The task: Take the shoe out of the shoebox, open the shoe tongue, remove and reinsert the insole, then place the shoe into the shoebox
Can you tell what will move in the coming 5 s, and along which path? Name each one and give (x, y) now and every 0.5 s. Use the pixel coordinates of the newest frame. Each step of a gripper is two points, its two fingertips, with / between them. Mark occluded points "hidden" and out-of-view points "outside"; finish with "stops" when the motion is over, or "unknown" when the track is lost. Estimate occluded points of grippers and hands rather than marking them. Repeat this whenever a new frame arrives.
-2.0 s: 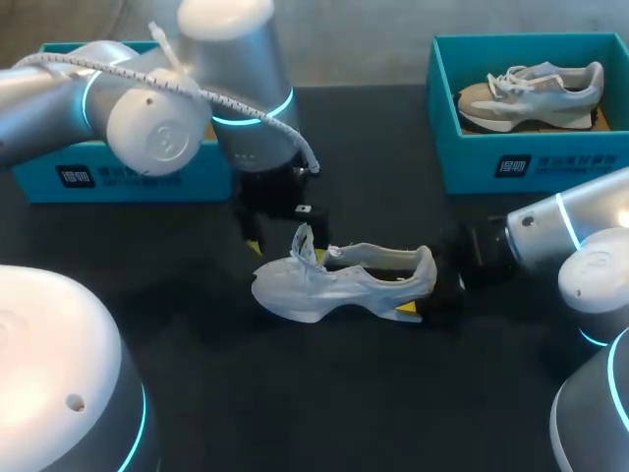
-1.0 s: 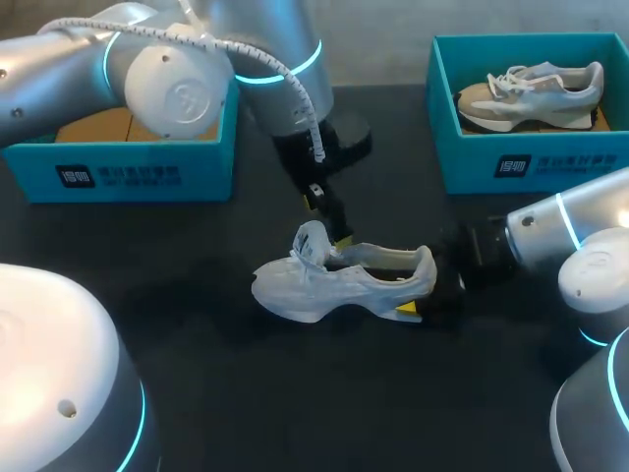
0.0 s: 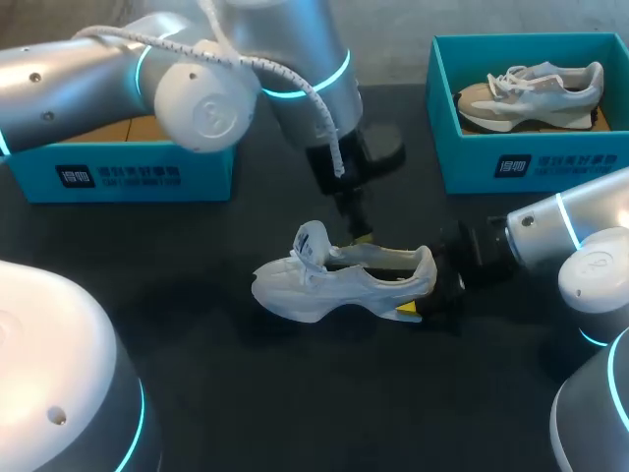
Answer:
robot's left gripper: (357, 220)/(365, 240) (367, 231)/(368, 232) (369, 244)/(369, 244) (376, 247)/(376, 248) (379, 257)/(379, 257) (384, 262)/(384, 263) (384, 264)/(384, 265) (381, 257)/(381, 257) (374, 254)/(374, 255) (375, 259)/(375, 259) (381, 257)/(381, 258)

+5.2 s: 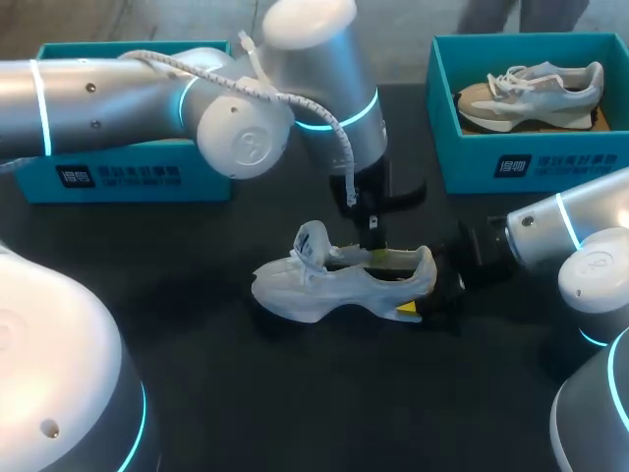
robot's left gripper: (381, 253)/(381, 253) (380, 257)/(380, 258) (381, 272)/(381, 272) (384, 276)/(384, 277) (383, 281)/(383, 281) (378, 292)/(378, 293) (378, 291)/(378, 297) (377, 286)/(377, 301) (378, 292)/(378, 296) (376, 291)/(376, 293) (368, 282)/(368, 284)

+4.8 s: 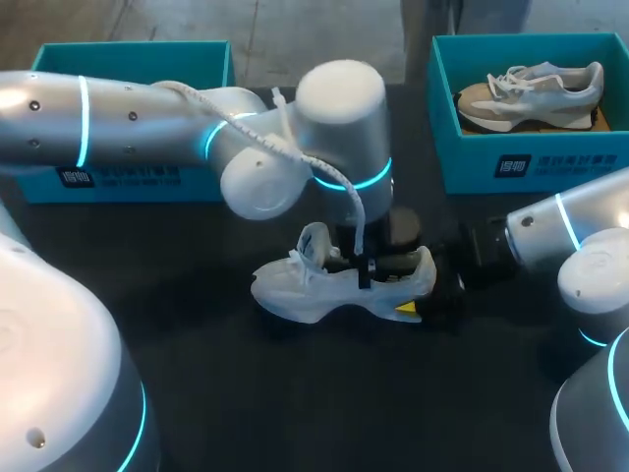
blue and black insole: (347, 284) (348, 282) (348, 280) (350, 276) (351, 274) stops
robot's left gripper: (369, 287)/(370, 288) (365, 277)/(365, 278) (360, 273)/(360, 274) (368, 261)/(368, 263) (377, 252)/(377, 253) (388, 248)/(388, 249) (392, 247)/(392, 248) (390, 245)/(390, 251) (388, 232)/(387, 259) (379, 228)/(377, 255) (371, 213)/(364, 244)

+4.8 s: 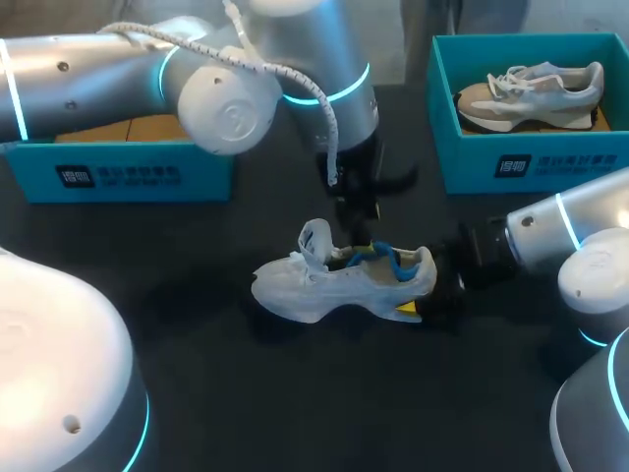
blue and black insole: (354, 271) (354, 271) (354, 271) (354, 271) (354, 271) (354, 272) (355, 271) (359, 266) (369, 244) (380, 221) (390, 199)
robot's left gripper: (372, 222)/(367, 249) (365, 205)/(359, 235) (363, 211)/(356, 243) (378, 231)/(372, 253) (385, 237)/(380, 260) (385, 243)/(380, 265) (385, 249)/(382, 260) (389, 249)/(388, 251) (383, 234)/(383, 236) (392, 208)/(392, 210) (404, 187)/(404, 189)

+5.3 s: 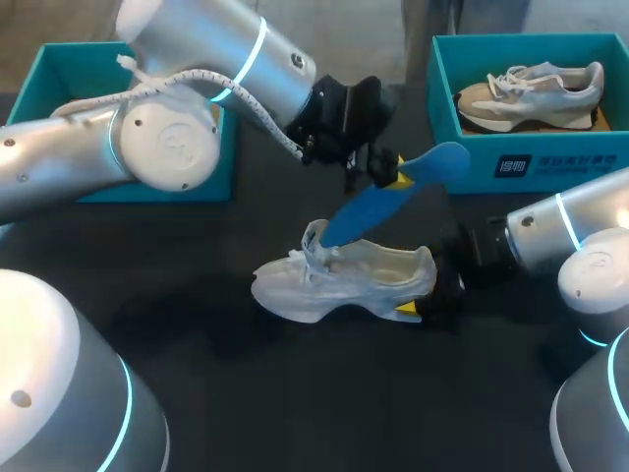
blue and black insole: (391, 194) (389, 194) (393, 192) (409, 169) (412, 149) (415, 147) (420, 157) (420, 181) (415, 190) stops
robot's left gripper: (408, 181)/(408, 184) (407, 182)/(407, 184) (411, 179)/(411, 181) (428, 151)/(429, 153) (426, 125)/(427, 126) (424, 113)/(425, 114) (425, 117)/(425, 117) (424, 144)/(424, 144) (415, 154)/(415, 153) stops

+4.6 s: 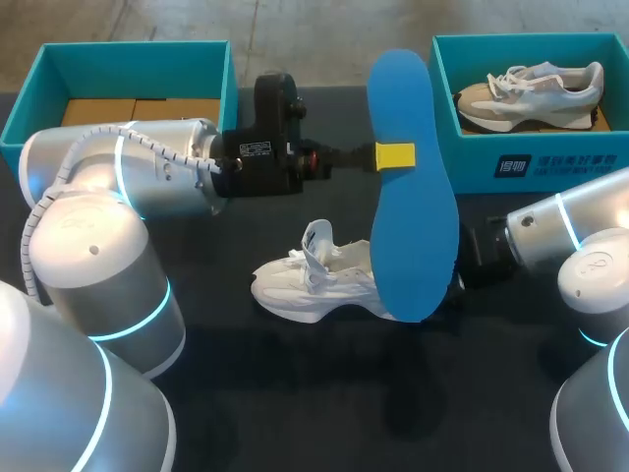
robot's right gripper: (398, 309)/(394, 273) (398, 313)/(393, 271) (406, 309)/(405, 268) (424, 302)/(424, 260) (426, 285)/(430, 244) (425, 278)/(430, 237) stops

